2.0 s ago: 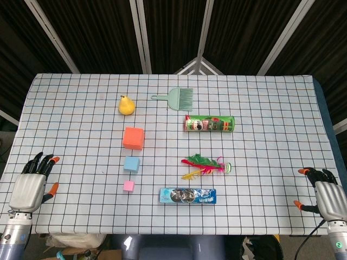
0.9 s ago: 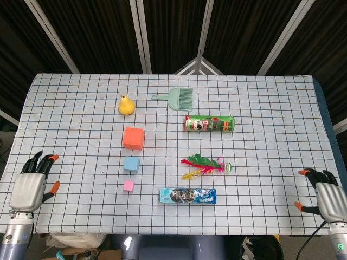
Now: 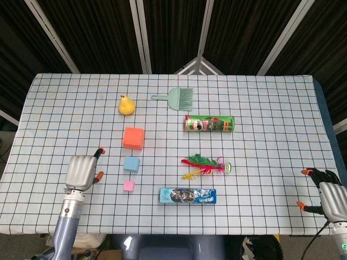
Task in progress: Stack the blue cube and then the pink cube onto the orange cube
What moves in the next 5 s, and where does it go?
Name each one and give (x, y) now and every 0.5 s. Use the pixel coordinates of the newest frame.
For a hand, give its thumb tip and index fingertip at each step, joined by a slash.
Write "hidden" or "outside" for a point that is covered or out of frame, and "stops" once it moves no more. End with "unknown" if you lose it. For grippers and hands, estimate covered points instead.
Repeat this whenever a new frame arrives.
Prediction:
blue cube: (132, 165) (132, 165) (132, 165) (132, 165) (132, 165) (132, 165) (133, 164) (135, 158) (125, 138) (125, 134) (123, 132)
left robot hand: (102, 172)/(105, 151) (117, 171)/(120, 150) (121, 172)/(125, 151) (125, 171)/(128, 151) (130, 172)/(133, 153) (131, 172)/(134, 154) (132, 169)/(134, 154) (133, 165)/(134, 148) (124, 146)/(125, 128) (124, 141)/(126, 124) (122, 139)/(124, 122)

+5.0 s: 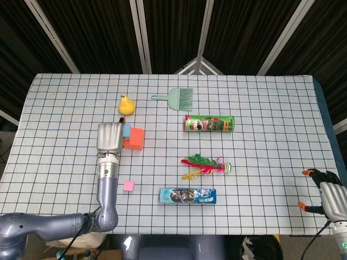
blue cube: (123, 132) (127, 133) (130, 135) stops
left robot hand: (122, 139)/(124, 122) (126, 141)/(128, 123) (129, 142)/(132, 126) (130, 142)/(133, 125) (130, 143)/(133, 125) (130, 143)/(132, 122) (129, 144)/(131, 118) (126, 142)/(126, 116) (99, 167)/(101, 143) (111, 183)/(116, 161) (116, 190)/(123, 169)

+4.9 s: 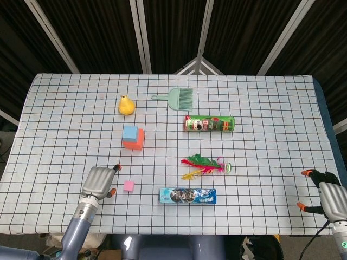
pink cube: (128, 186) (128, 186) (128, 186) (128, 186) (128, 186) (129, 185) (129, 184) (128, 176) (118, 151) (112, 130) (117, 122)
left robot hand: (115, 189)/(121, 167) (123, 194)/(130, 174) (125, 195)/(132, 176) (126, 195)/(132, 177) (125, 193)/(130, 178) (125, 190)/(130, 178) (125, 188)/(130, 176) (124, 181)/(129, 169) (115, 156)/(118, 144) (109, 135)/(111, 123) (114, 127)/(116, 115)

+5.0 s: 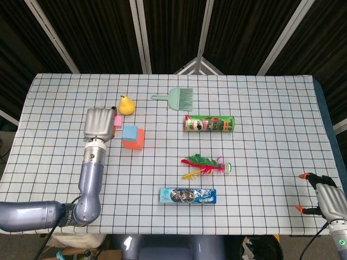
pink cube: (117, 122) (127, 131) (123, 130) (125, 130) (127, 130) stops
left robot hand: (114, 127)/(116, 115) (124, 135)/(126, 123) (120, 135)/(123, 123) (122, 135)/(125, 123) (124, 135)/(127, 123) stops

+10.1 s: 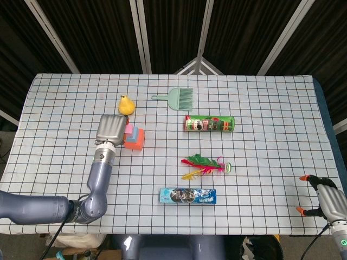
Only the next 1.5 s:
left robot hand: (125, 135)/(128, 123) (125, 135)/(127, 122) (123, 138)/(126, 119) (118, 141)/(124, 118)

